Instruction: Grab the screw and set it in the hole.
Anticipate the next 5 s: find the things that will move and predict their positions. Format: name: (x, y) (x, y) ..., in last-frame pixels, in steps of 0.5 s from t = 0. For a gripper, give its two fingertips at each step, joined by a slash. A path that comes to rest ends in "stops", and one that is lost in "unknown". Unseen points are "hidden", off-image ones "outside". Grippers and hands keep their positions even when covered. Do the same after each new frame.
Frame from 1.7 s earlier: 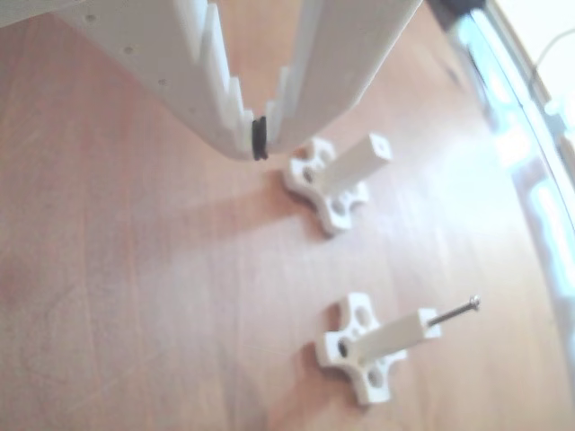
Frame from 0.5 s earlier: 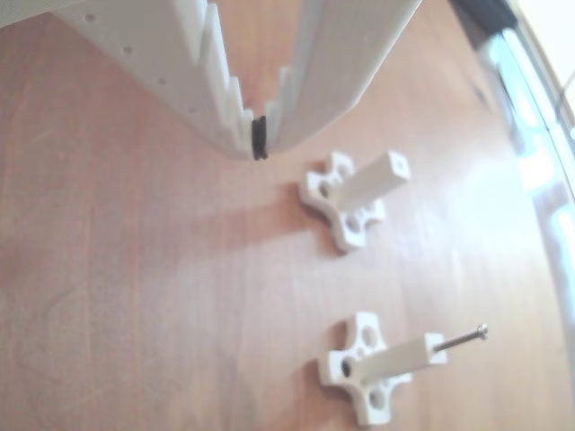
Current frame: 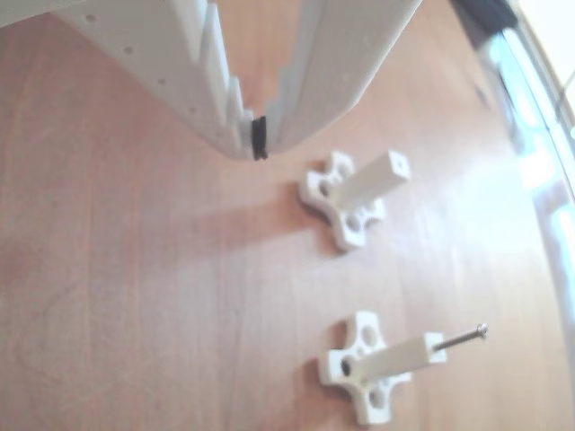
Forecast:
silver screw: (461, 339) (468, 336) (458, 332) (399, 327) (357, 310) (298, 272) (312, 230) (317, 218) (316, 215) (309, 197) (302, 185)
white gripper: (256, 150)/(263, 150) (256, 150)/(263, 150) (256, 151)/(263, 151) (256, 154)/(263, 154) (256, 156)/(263, 156) (256, 154)/(263, 154) (257, 154)/(290, 154) (258, 154)/(314, 155) (258, 154)/(335, 156) (258, 154)/(341, 156) (258, 153)/(346, 156)

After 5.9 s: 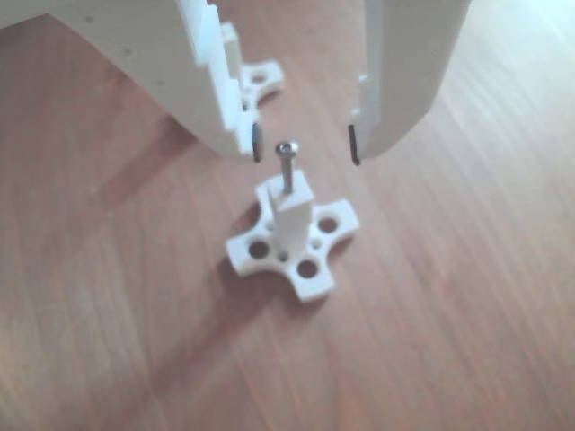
silver screw: (287, 166) (295, 171) (301, 173) (298, 166) (296, 158) (295, 154) (293, 152) (289, 152) (282, 153) stops
white gripper: (258, 152)/(354, 154) (258, 152)/(354, 155) (258, 153)/(354, 155) (258, 153)/(354, 156) (258, 153)/(354, 156) (258, 153)/(349, 156) (258, 153)/(342, 156) (258, 154)/(329, 156) (258, 154)/(313, 155) (258, 154)/(305, 155) (258, 154)/(289, 154)

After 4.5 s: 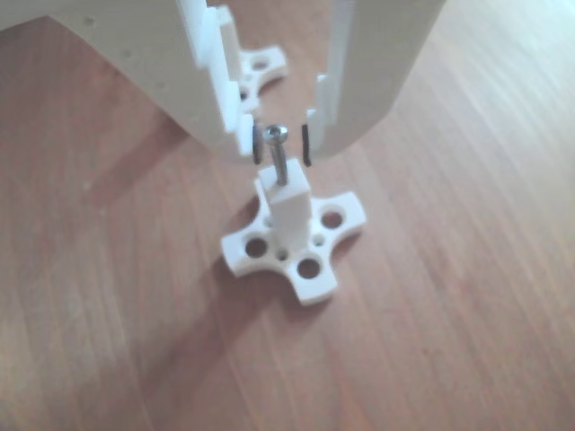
silver screw: (279, 154) (278, 154) (271, 154) stops
white gripper: (258, 154)/(305, 155) (258, 154)/(289, 154) (257, 154)/(279, 154) (257, 154)/(273, 153) stops

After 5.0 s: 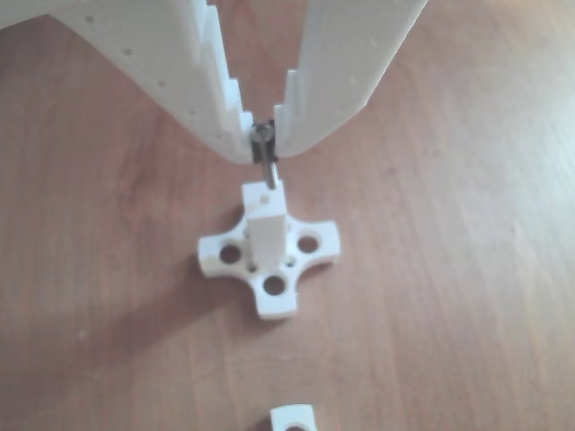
silver screw: (267, 155) (267, 155) (267, 155) (267, 155) (267, 154) (267, 154) (269, 153) (277, 145) (284, 122) (287, 116) (367, 95)
white gripper: (257, 153)/(273, 152) (257, 153)/(273, 152) (257, 153)/(273, 152) (257, 153)/(273, 152) (257, 152)/(273, 151) (257, 152)/(273, 152) (257, 152)/(280, 151) (258, 152)/(307, 152) (258, 151)/(340, 154) (258, 153)/(344, 155) (257, 152)/(313, 153)

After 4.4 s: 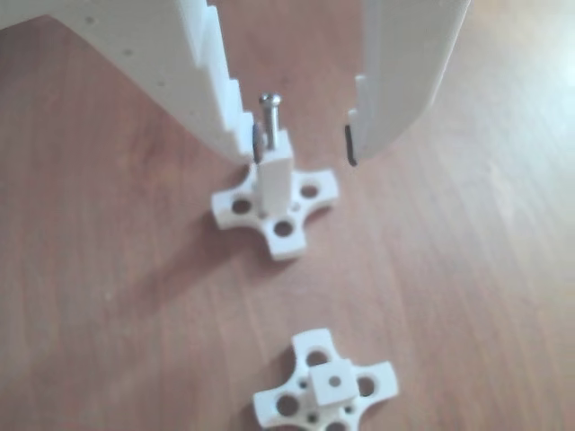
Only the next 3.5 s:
silver screw: (271, 120) (351, 99) (431, 79) (487, 66) (445, 84) (403, 102) (386, 110) (386, 110)
white gripper: (258, 153)/(350, 155) (257, 152)/(319, 154) (257, 151)/(288, 152) (256, 151)/(263, 151) stops

